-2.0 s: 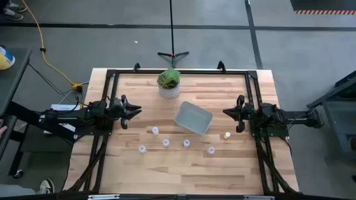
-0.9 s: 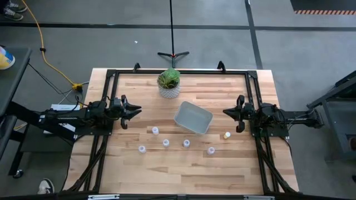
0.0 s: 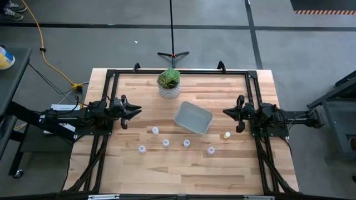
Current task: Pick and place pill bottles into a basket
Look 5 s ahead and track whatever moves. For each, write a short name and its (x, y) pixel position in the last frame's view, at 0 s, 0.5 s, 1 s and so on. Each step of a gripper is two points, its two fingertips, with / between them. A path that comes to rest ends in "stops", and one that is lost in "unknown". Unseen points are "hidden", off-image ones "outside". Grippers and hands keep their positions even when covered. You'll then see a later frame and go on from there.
robot's right gripper: (223, 111)/(223, 111) (223, 111)/(223, 111) (223, 111)/(223, 111) (225, 102)/(225, 101) (227, 101)/(227, 100) (230, 97)/(229, 96) (221, 110)/(223, 107) (223, 135)/(224, 129) (224, 136)/(225, 130) (227, 139)/(228, 132) (224, 136)/(226, 127)

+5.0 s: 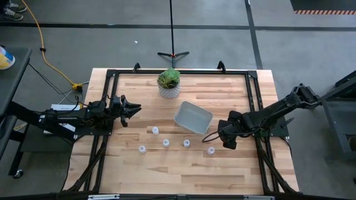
robot's right gripper: (224, 136)/(226, 127) (225, 137)/(227, 128) (225, 139)/(227, 131) (225, 138)/(227, 132) (225, 138)/(227, 134) (218, 137)/(219, 133) (206, 120)/(207, 116) (203, 120)/(204, 116) (203, 120)/(204, 117) (202, 121)/(204, 116) (196, 118)/(197, 113)

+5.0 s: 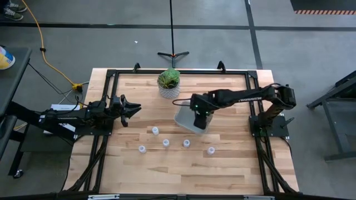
robot's right gripper: (196, 118)/(197, 113) (202, 140)/(202, 134) (209, 153)/(210, 144) (211, 156)/(212, 146) (209, 154)/(210, 145) (209, 153)/(209, 149) (190, 136)/(191, 131) (196, 128)/(197, 123) (194, 131)/(196, 125) (191, 127)/(193, 119) (183, 146)/(182, 137)

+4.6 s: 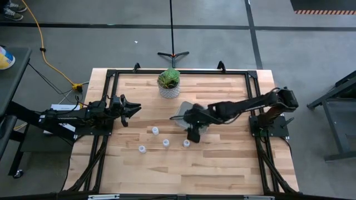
white pill bottle: (186, 143) hidden hidden hidden hidden hidden hidden hidden hidden (189, 122) (189, 122)
robot's left gripper: (140, 104)/(141, 108) (140, 104)/(141, 107) (140, 104)/(141, 107) (140, 104)/(141, 107) (140, 104)/(141, 107) (140, 104)/(141, 107) (140, 104)/(141, 107) (140, 104)/(141, 107) (140, 104)/(141, 107) (137, 99)/(138, 102) (135, 94)/(133, 99)
robot's right gripper: (185, 131)/(186, 123) (184, 147)/(182, 138) (186, 148)/(184, 140) (185, 145)/(185, 141) (175, 123)/(176, 117) (186, 123)/(187, 118) (185, 125)/(186, 118) (191, 113)/(192, 108) (223, 109)/(223, 109) (226, 106)/(226, 106) (226, 105)/(226, 105)

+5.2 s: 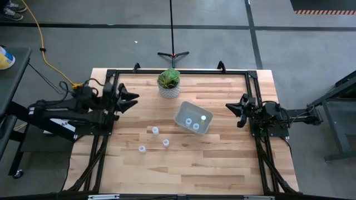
white pill bottle: (155, 131) (155, 131) (155, 131) hidden hidden hidden hidden hidden (186, 111) stops
robot's left gripper: (139, 94)/(138, 100) (153, 102)/(154, 108) (158, 118)/(159, 128) (156, 123)/(157, 134) (156, 124)/(157, 134) (157, 125)/(158, 134) (163, 125)/(164, 131) (183, 100)/(185, 106) (186, 106)/(187, 113) stops

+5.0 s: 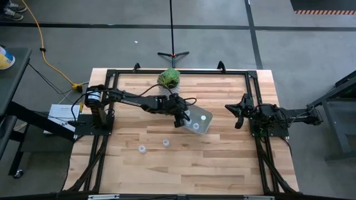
white pill bottle: (166, 143) hidden hidden hidden hidden hidden hidden hidden hidden (182, 118) (182, 118)
robot's left gripper: (185, 107)/(186, 114) (179, 119)/(180, 126) (170, 137)/(169, 145) (169, 136)/(168, 149) (168, 136)/(167, 147) (171, 138)/(170, 145) (189, 113)/(190, 121) (183, 114)/(184, 121) (182, 114)/(182, 122) (181, 112)/(182, 120) (152, 127)/(153, 135)

